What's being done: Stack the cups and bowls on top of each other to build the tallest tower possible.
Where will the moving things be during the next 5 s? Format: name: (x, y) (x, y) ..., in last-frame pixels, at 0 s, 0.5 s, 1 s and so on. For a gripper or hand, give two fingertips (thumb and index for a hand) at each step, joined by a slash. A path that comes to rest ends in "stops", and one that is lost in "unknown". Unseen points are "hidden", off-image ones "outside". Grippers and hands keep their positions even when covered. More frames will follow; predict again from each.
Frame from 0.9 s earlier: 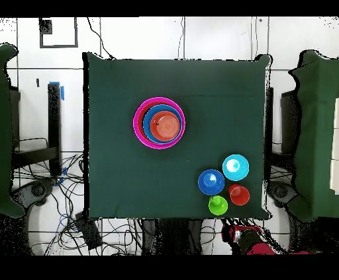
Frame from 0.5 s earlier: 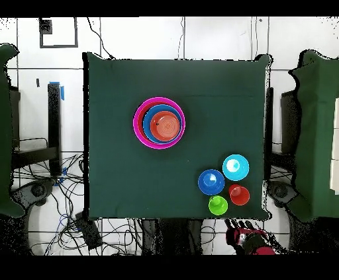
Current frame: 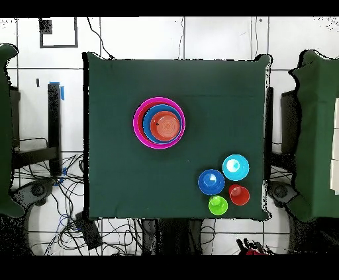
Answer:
red and black five-fingered robot hand: (238, 255)/(238, 240) outside (210, 262)/(212, 245) (205, 255)/(205, 240) (203, 254)/(203, 239) (204, 254)/(205, 239) (204, 253)/(204, 238) (203, 253)/(203, 241) (206, 260)/(205, 248) (207, 265)/(206, 253) outside
gripper: (247, 242)/(256, 245) (242, 252)/(251, 254) (221, 244)/(230, 244) (209, 236)/(218, 234) (211, 237)/(219, 237) (211, 238)/(219, 238) (210, 237)/(218, 235) (210, 240)/(218, 238) (212, 247)/(221, 245) (213, 254)/(221, 251) (220, 255)/(228, 251)

